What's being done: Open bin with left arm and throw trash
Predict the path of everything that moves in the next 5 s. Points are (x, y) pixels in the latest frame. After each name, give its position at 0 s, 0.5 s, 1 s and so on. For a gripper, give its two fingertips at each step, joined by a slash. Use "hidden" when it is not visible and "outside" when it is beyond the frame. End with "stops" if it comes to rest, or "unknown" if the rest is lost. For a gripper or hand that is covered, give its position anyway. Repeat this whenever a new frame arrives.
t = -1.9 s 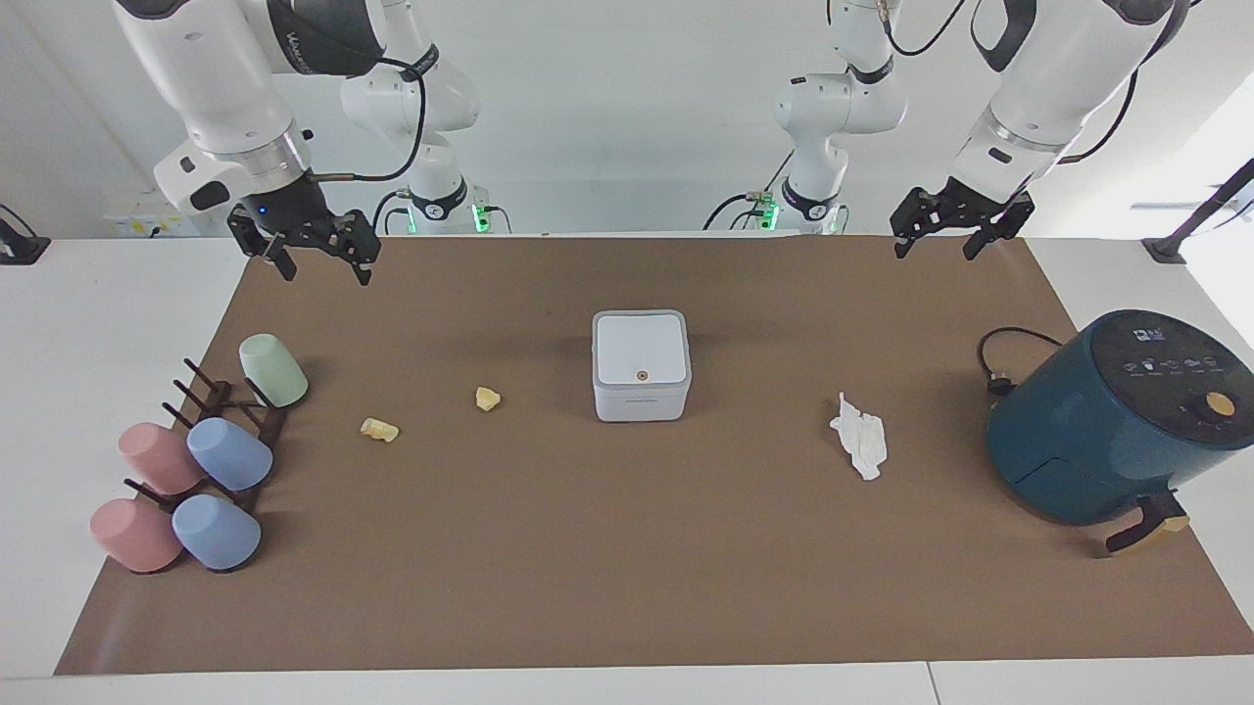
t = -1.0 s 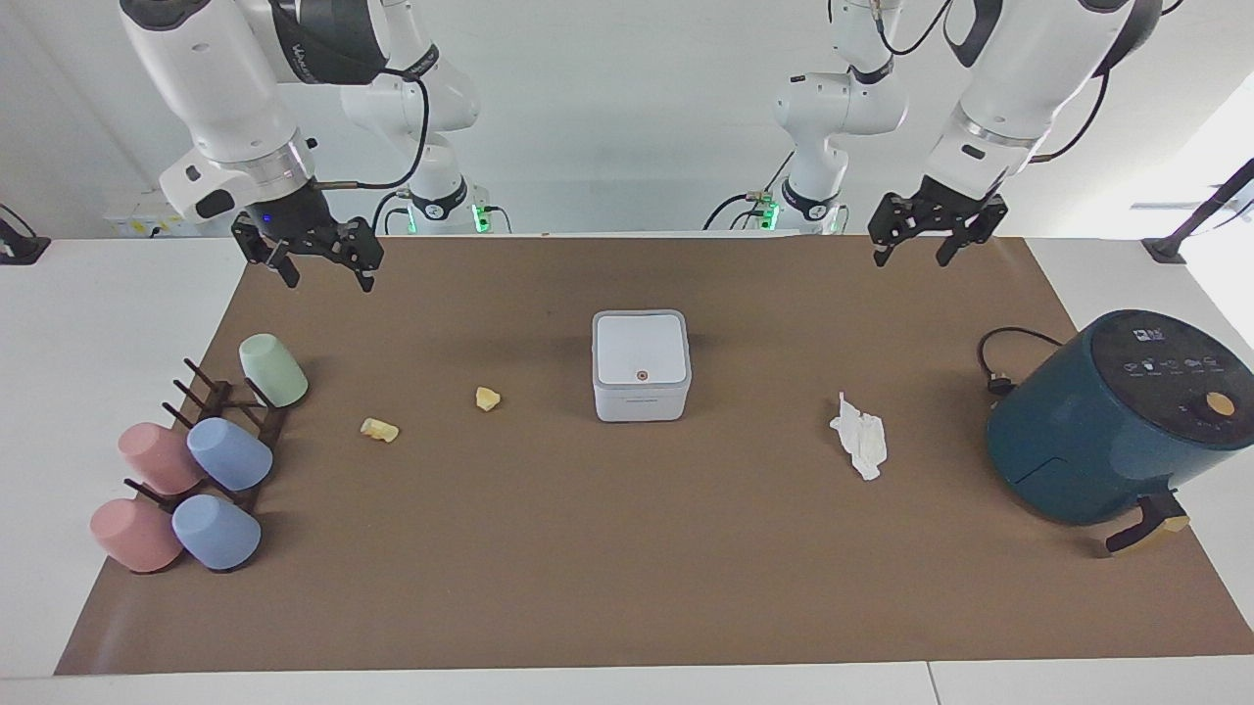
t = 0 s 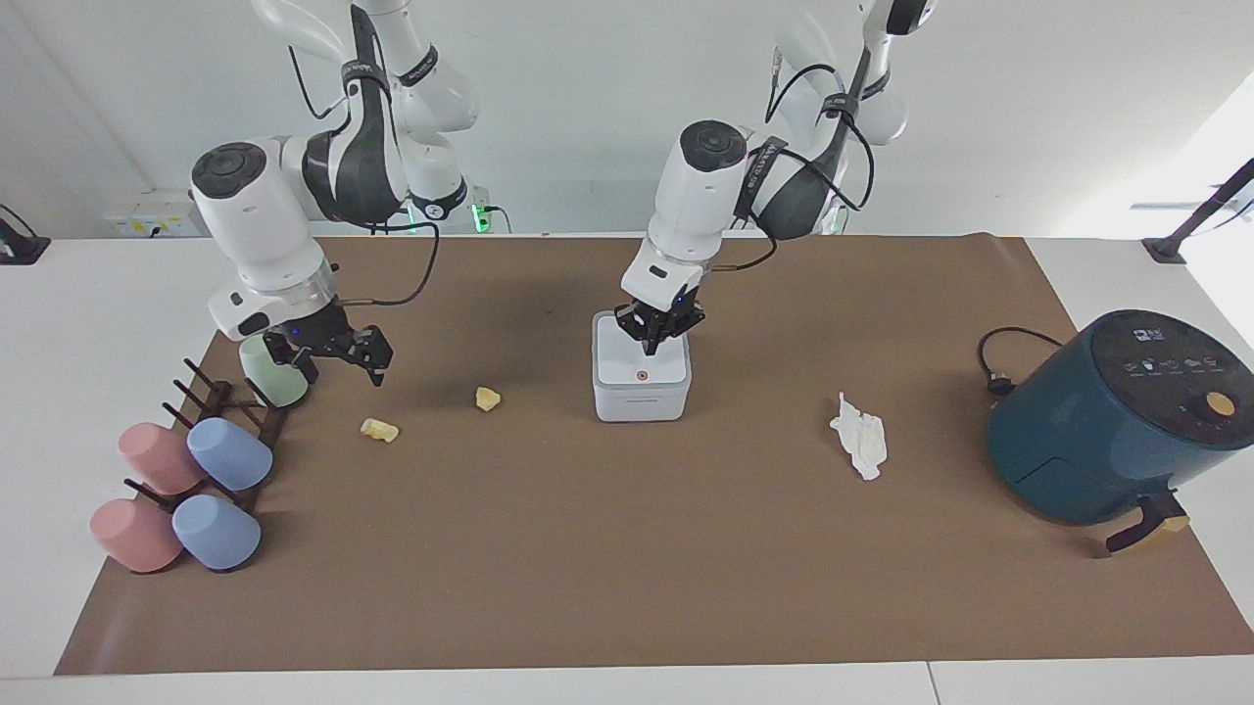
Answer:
yellow food scrap: (380, 429) (380, 429) (380, 429) (380, 423) (391, 364) (426, 323) (520, 325) (610, 343) (628, 352) stops
robot's left gripper: (648, 352)/(649, 352) (643, 365)/(643, 365) (643, 371)/(644, 371) (641, 373)/(642, 373) (641, 373)/(642, 373) (662, 354)/(662, 354) (773, 352)/(783, 352) (837, 391)/(892, 400) (834, 419)/(889, 433) (842, 427)/(880, 437) (862, 432)/(863, 432)
robot's right gripper: (315, 379)/(376, 382) (340, 414)/(396, 416) (350, 428)/(396, 430) (374, 425)/(381, 425) (388, 363)/(394, 363) (397, 327)/(404, 327) (521, 315)/(527, 315) (616, 360)/(622, 360) (602, 344)/(634, 342) (507, 316)/(568, 312) (358, 319)/(424, 315)

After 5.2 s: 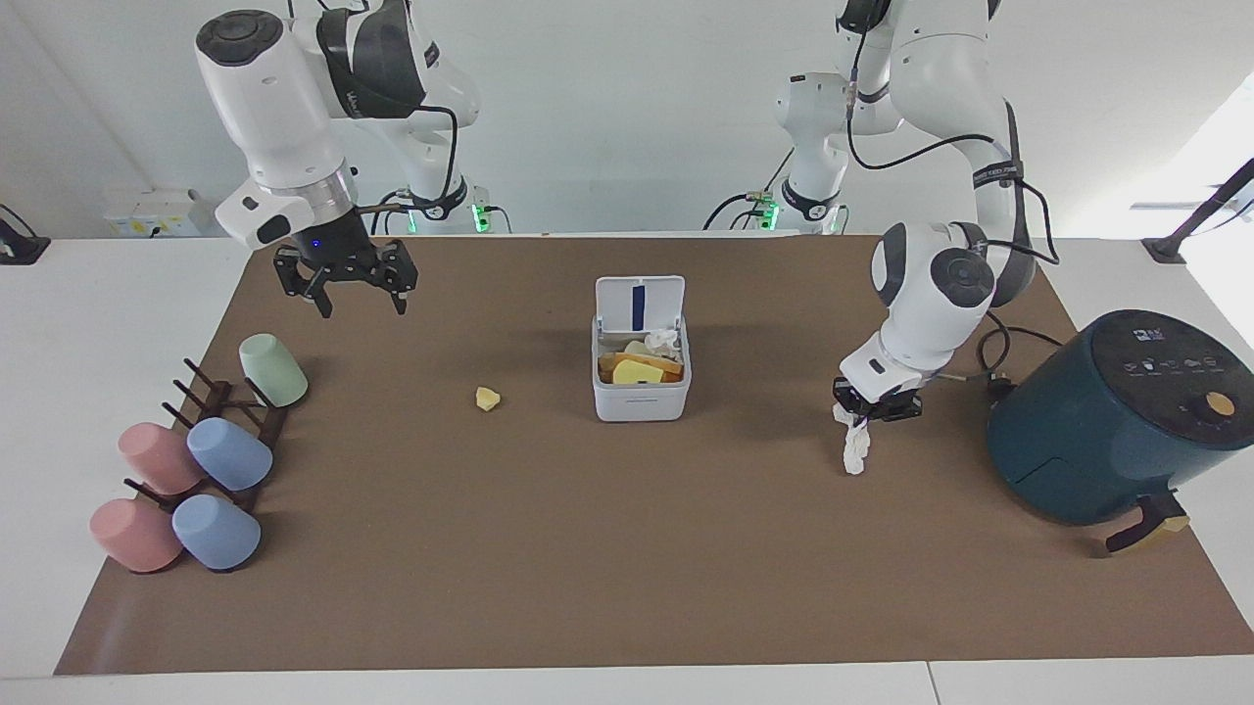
yellow food scrap: (488, 398) (488, 398) (488, 398) (488, 398) (488, 398) (478, 399) (496, 386) (607, 353) (633, 336) (609, 323) (600, 320)
crumpled white tissue: (852, 435) (782, 388) (675, 353) (642, 352) stops
robot's left gripper: (859, 425)/(860, 425) (793, 380)/(794, 380) (672, 343)/(673, 343) (641, 341)/(641, 341) (638, 347)/(651, 349) (622, 324)/(674, 334) (701, 330)/(756, 334) (888, 302)/(949, 305) (897, 252)/(959, 253) (924, 246)/(991, 247) (919, 254)/(984, 256)
robot's right gripper: (331, 313)/(400, 310) (321, 304)/(391, 302) (354, 346)/(420, 342) (414, 389)/(471, 384) (444, 401)/(496, 397) (466, 404)/(494, 402) (492, 388)/(497, 387) (606, 355)/(611, 355) (638, 340)/(651, 340) (614, 321)/(667, 322) (596, 312)/(653, 313)

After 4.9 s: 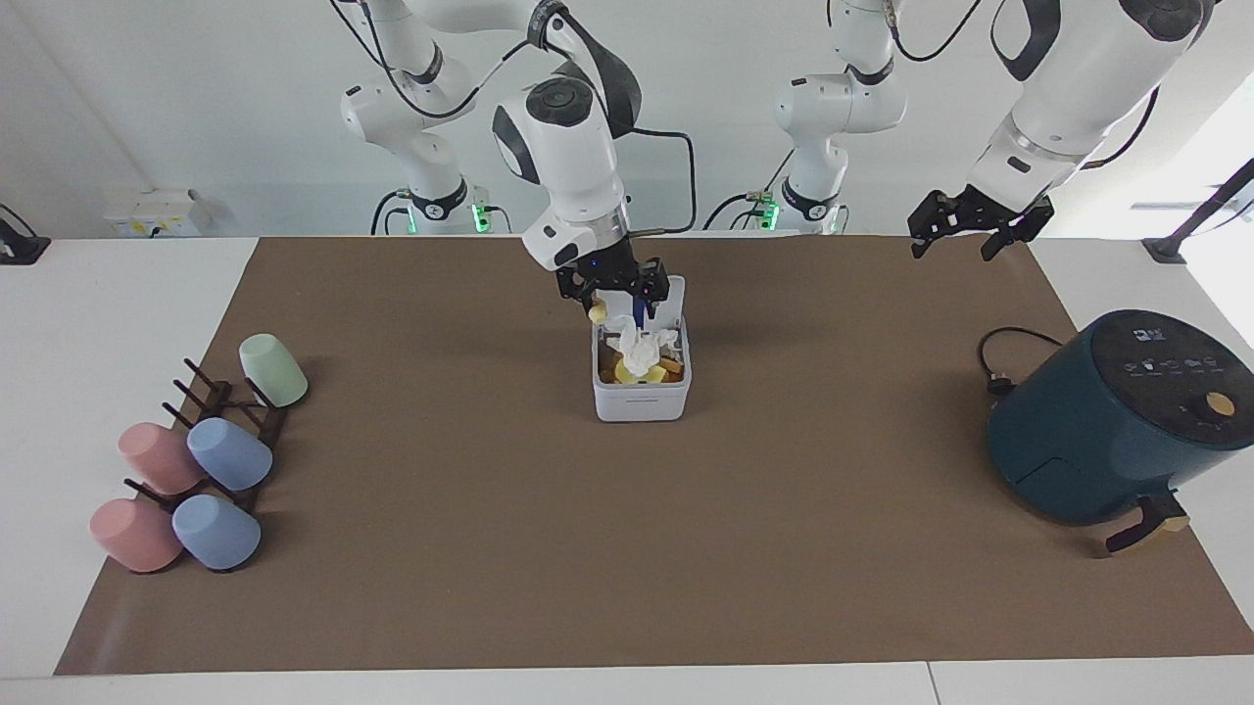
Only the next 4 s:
yellow food scrap: (598, 311) (607, 351) stops
robot's right gripper: (593, 314)/(649, 316) (607, 306)/(664, 306) (543, 340)/(603, 344) (450, 363)/(512, 366) (376, 342)/(442, 345) (332, 314)/(401, 317) (310, 308)/(379, 310) (314, 299)/(384, 300) (314, 299)/(384, 300)

